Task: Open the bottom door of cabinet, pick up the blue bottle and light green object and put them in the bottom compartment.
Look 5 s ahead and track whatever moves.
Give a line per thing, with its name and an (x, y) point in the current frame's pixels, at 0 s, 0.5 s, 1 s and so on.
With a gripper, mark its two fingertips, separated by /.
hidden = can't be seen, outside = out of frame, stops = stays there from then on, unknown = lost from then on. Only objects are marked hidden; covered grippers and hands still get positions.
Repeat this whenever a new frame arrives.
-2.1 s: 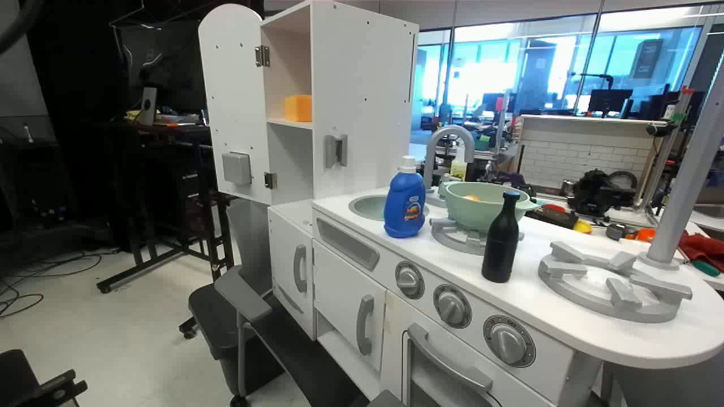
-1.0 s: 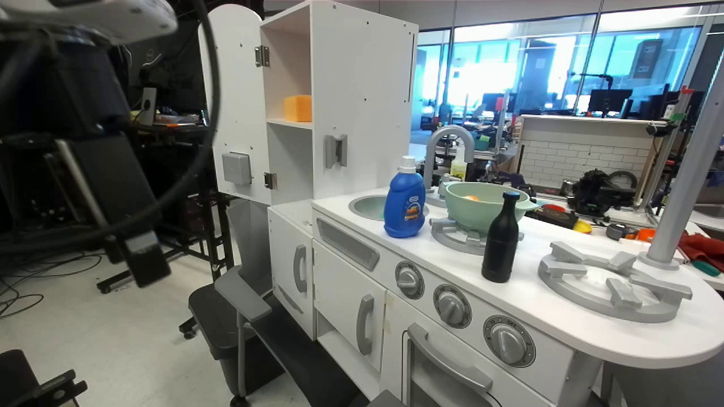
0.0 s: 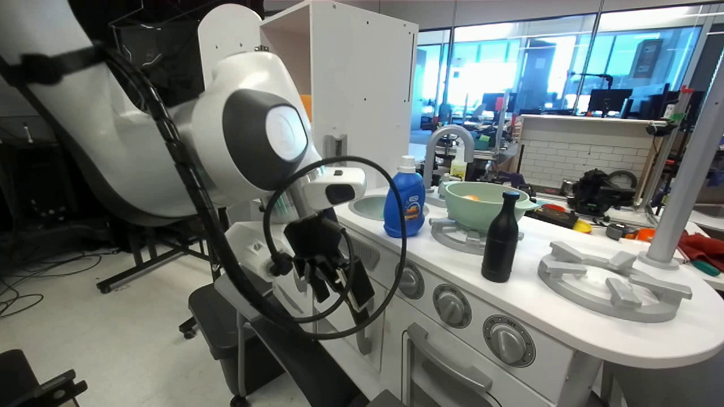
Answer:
white cabinet door with gray handle: (347, 302) (347, 302) (347, 302) (347, 302) (347, 302) (347, 302) (339, 309) (318, 315) (302, 315) stops
gripper: (362, 320)/(326, 300) (362, 326)/(332, 308) (379, 331)/(349, 315) (379, 327)/(350, 311) (377, 329)/(353, 316) (370, 332)/(362, 327) (353, 339)/(347, 334) (302, 352)/(292, 341) (220, 317)/(197, 302) (187, 264)/(157, 257) (211, 184)/(178, 189)

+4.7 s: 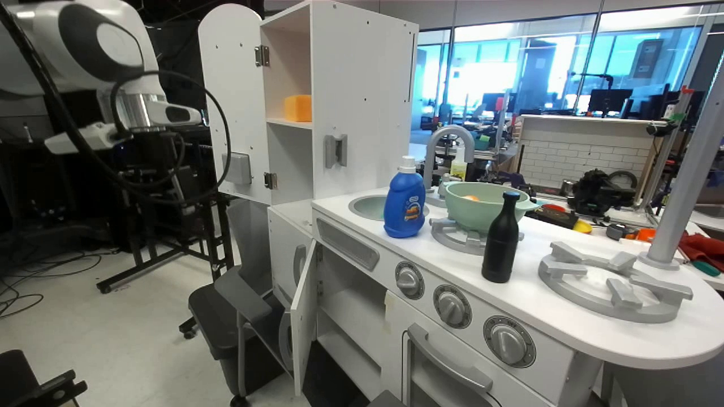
blue detergent bottle: (405, 201) (405, 201) (405, 201) (405, 201) (405, 201) (404, 201) (399, 202) (363, 210) (328, 218) (308, 240) (306, 278)
gripper: (189, 227)/(156, 226) (247, 147)/(212, 158) (405, 129)/(349, 146) (418, 195)/(369, 195) (430, 191)/(384, 193) (425, 192)/(382, 194) (425, 198)/(384, 199) (416, 206)/(393, 206) (378, 204)/(356, 204) (293, 274)/(269, 272) (298, 315)/(272, 313)

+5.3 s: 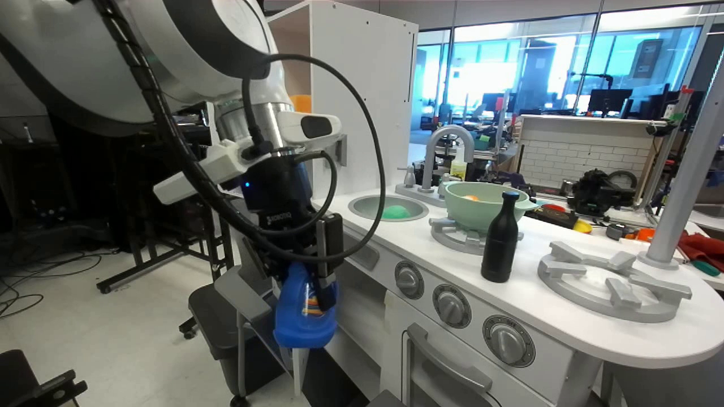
white cabinet door with gray handle: (303, 315) (303, 315) (303, 315) (297, 315) (266, 302) (262, 297) stops
blue detergent bottle: (304, 298) (352, 286) (354, 286) (331, 298) (302, 291) (300, 313) (324, 321) (353, 318) (363, 318) (368, 319) (369, 312)
gripper: (328, 306)/(300, 306) (372, 292)/(349, 291) (371, 292)/(351, 291) (347, 305)/(329, 302) (318, 297)/(302, 293) (307, 313)/(292, 311) (337, 327)/(323, 325) (368, 318)/(353, 317) (376, 320)/(361, 319) (382, 318)/(367, 317) (385, 315)/(360, 314)

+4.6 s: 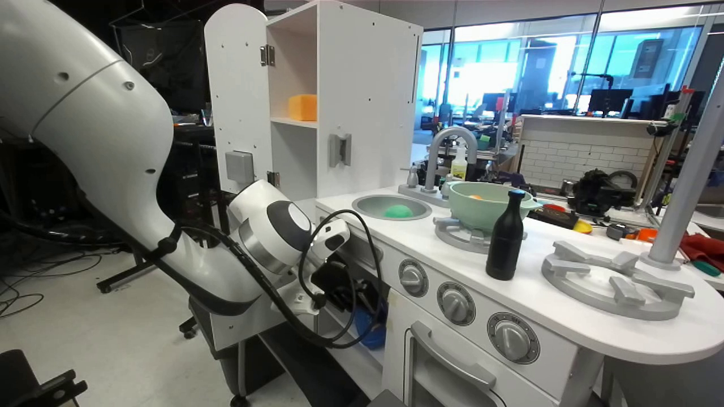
blue detergent bottle: (369, 319) (369, 310) (366, 306) stops
gripper: (382, 318)/(367, 317) (386, 315)/(358, 313) (375, 312)/(347, 312) (336, 283)/(301, 288) (338, 211)/(294, 219) (410, 139)/(361, 150) (406, 192)/(364, 196) (415, 207)/(374, 209) (418, 215)/(377, 217) (413, 214)/(373, 215) (411, 220)/(371, 221)

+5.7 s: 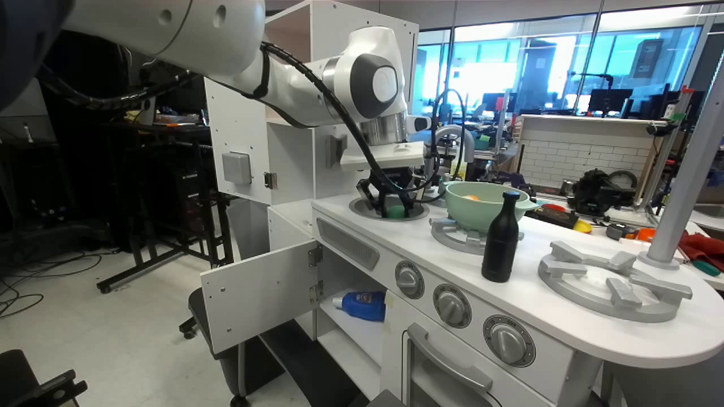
light green plush toy: (395, 214) (394, 211) (363, 189) (334, 187) (326, 183) (304, 193) (283, 202) (245, 233) (187, 291) (217, 334) (248, 377)
gripper: (408, 224)/(387, 225) (399, 219)/(391, 219) (367, 190)/(360, 190) (338, 188)/(330, 188) (330, 184)/(322, 184) (314, 187)/(305, 186) (293, 202)/(283, 200) (255, 231)/(244, 230) (194, 288)/(181, 289) (148, 355)/(133, 357) outside

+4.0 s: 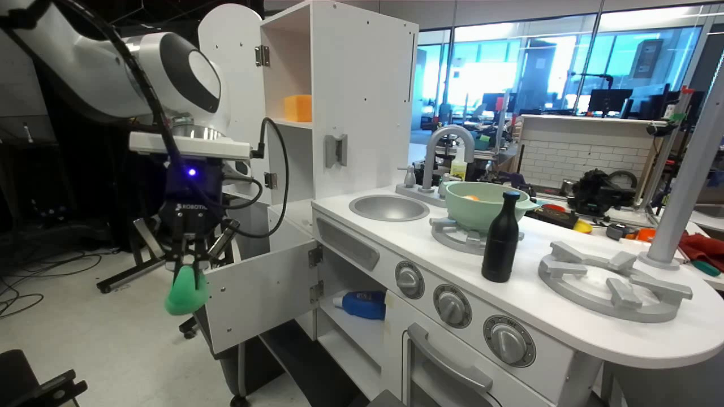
light green plush toy: (187, 291) (217, 334) (248, 377) (278, 392) (308, 349) (334, 315) (345, 316) (355, 318) (362, 321) (369, 321) (374, 320)
gripper: (194, 288)/(181, 289) (148, 355)/(133, 357) outside (303, 385)/(290, 382) (326, 299)/(318, 299) (340, 320)/(333, 321) (357, 323)/(351, 324) (354, 316)/(348, 319) (364, 319)/(358, 322) (370, 317)/(365, 320) (378, 313)/(366, 321)

